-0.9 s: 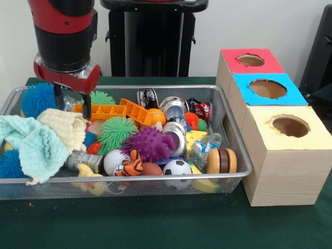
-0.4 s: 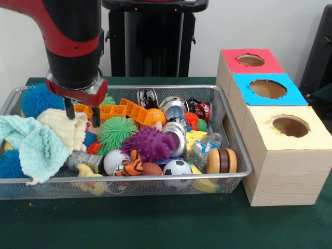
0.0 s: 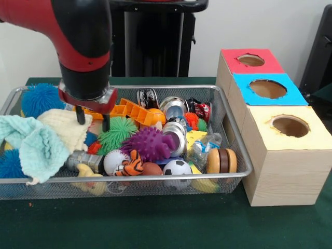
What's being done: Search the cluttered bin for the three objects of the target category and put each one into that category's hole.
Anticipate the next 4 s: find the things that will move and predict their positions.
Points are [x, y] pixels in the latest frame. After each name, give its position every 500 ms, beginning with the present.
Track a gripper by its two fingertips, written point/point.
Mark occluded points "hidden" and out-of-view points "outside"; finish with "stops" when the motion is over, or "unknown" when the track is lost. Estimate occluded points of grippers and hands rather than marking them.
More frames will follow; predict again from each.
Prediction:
gripper: [98, 130]/[81, 125] [109, 130]/[91, 125] [88, 112]/[70, 105] [66, 110]/[49, 103] [45, 121]/[45, 121] [56, 119]/[38, 112] [63, 112]/[43, 103] [70, 117]/[50, 108] [77, 124]/[58, 116]

